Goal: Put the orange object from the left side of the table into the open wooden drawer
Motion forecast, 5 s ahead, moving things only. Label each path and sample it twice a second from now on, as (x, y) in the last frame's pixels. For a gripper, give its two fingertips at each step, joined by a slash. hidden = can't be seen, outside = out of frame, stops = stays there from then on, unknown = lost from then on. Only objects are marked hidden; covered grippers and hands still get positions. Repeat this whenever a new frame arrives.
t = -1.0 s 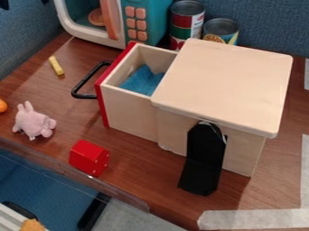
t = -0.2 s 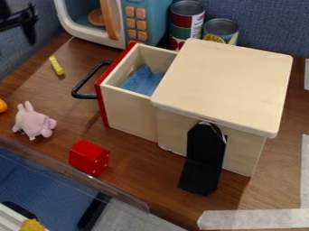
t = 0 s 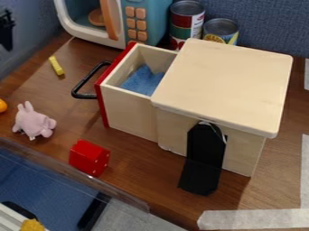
orange toy carrot: (1, 105) (1, 105) (1, 105) (1, 106) (0, 106) (0, 103) (1, 60) (34, 47) (66, 34) (97, 28) (119, 45)
black robot gripper: (0, 62)/(9, 51) (0, 86)/(16, 75) (0, 102)/(19, 92) (0, 105)/(7, 93) (0, 106)/(0, 97) (0, 104)/(2, 96) (0, 63)/(8, 54) (27, 52)/(44, 45) (54, 41)/(81, 36) (80, 35)/(115, 32) (103, 50)/(137, 49)

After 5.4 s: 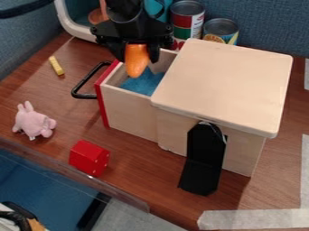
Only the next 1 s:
orange toy carrot: (136, 59) (142, 65) (148, 70)

